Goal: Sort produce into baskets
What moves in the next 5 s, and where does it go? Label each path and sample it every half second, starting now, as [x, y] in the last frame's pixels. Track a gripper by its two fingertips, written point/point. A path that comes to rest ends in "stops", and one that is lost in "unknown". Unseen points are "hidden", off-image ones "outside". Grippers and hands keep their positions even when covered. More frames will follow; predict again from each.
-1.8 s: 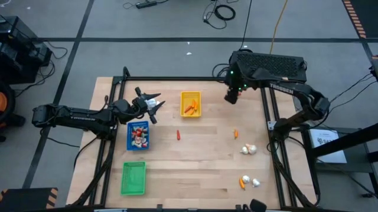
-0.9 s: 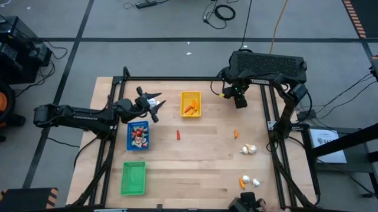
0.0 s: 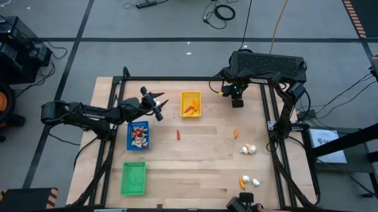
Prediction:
robot's right gripper: [234, 98]/[234, 97] [217, 98]/[217, 97] [195, 101]/[195, 99] [183, 96]/[184, 94] [188, 95]/[189, 92] [190, 100]/[191, 96] [187, 115]/[187, 110] [181, 128]/[180, 123] [177, 136]/[173, 128] [174, 142]/[170, 136] [177, 138]/[172, 133]

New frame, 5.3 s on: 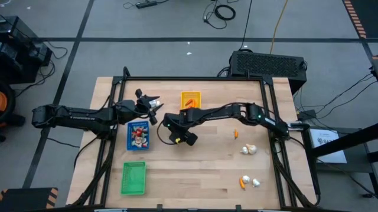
robot's right gripper: [179, 138]/[173, 133] [180, 137]/[174, 133] [182, 137]/[179, 135] [181, 132]/[181, 131] [184, 110]/[183, 110] [186, 99]/[186, 97] [193, 99]/[193, 94] [208, 113]/[209, 109] [222, 121]/[225, 118] [234, 133]/[239, 132] [234, 134]/[240, 132]

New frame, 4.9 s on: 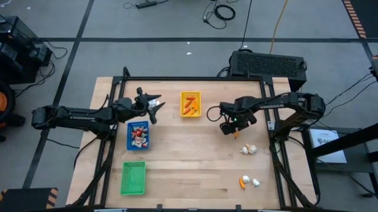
small orange chili pepper: [236, 134] [236, 134] [236, 134] hidden hidden hidden hidden hidden [189, 108] stops
robot's left gripper: [162, 96]/[165, 103] [162, 95]/[165, 103] [162, 95]/[165, 103] [162, 95]/[165, 102] [162, 96]/[166, 103] [161, 95]/[165, 102] [157, 95]/[161, 101] [142, 93]/[148, 97] [142, 102]/[147, 105] stops
robot's right gripper: [233, 133]/[238, 131] [231, 134]/[237, 131] [234, 134]/[237, 132] [228, 131]/[228, 131] [196, 105]/[196, 104] [188, 102]/[189, 101] [189, 100]/[192, 97] [193, 111]/[194, 106] [208, 109]/[210, 105] [211, 108]/[213, 104] [211, 108]/[213, 104]

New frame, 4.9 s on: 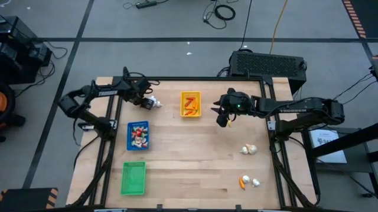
red chili pepper: [139, 104] [139, 104] hidden hidden [168, 93] [185, 101] [187, 104] [190, 106] stops
robot's left gripper: [139, 102]/[145, 105] [141, 104]/[144, 105] [140, 102]/[142, 103] [148, 98]/[149, 99] [169, 93]/[169, 94] [184, 101]/[185, 102] [189, 102]/[190, 103] [187, 101]/[190, 104] [187, 97]/[189, 103] [178, 93]/[182, 98] [176, 88]/[179, 94]
robot's right gripper: [211, 108]/[213, 104] [211, 108]/[213, 104] [211, 109]/[213, 104] [211, 108]/[213, 104] [210, 108]/[212, 104] [209, 109]/[211, 104] [209, 109]/[211, 104] [209, 109]/[211, 104] [207, 111]/[208, 106] [206, 125]/[207, 120] [226, 155]/[229, 153]

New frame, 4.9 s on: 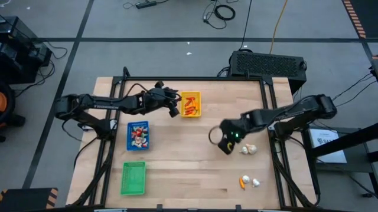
robot's left gripper: [178, 90]/[181, 97] [174, 88]/[177, 94] [175, 90]/[178, 97] [175, 91]/[178, 97] [174, 101]/[176, 108] stops
robot's right gripper: [223, 147]/[225, 143] [236, 176]/[240, 173] [241, 187]/[245, 185] [240, 185]/[245, 184] [240, 185]/[245, 183] [242, 190]/[246, 188] [241, 186]/[246, 185] [238, 185]/[243, 184] [238, 183]/[238, 182] [225, 174]/[225, 173] [206, 150]/[207, 150]

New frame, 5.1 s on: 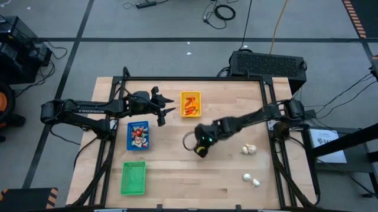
robot's left gripper: [174, 101]/[176, 108] [174, 100]/[175, 107] [173, 98]/[174, 105] [172, 99]/[173, 106] [163, 101]/[165, 108] [160, 95]/[161, 102] [162, 100]/[161, 110] [160, 99]/[159, 109] [159, 99]/[158, 109] [158, 101]/[157, 109] [158, 103]/[158, 108]
robot's right gripper: [201, 146]/[202, 145] [194, 112]/[194, 112] [190, 106]/[191, 105] [194, 107]/[197, 103] [214, 122]/[216, 117] [219, 126]/[220, 120] [225, 123]/[225, 118] stops

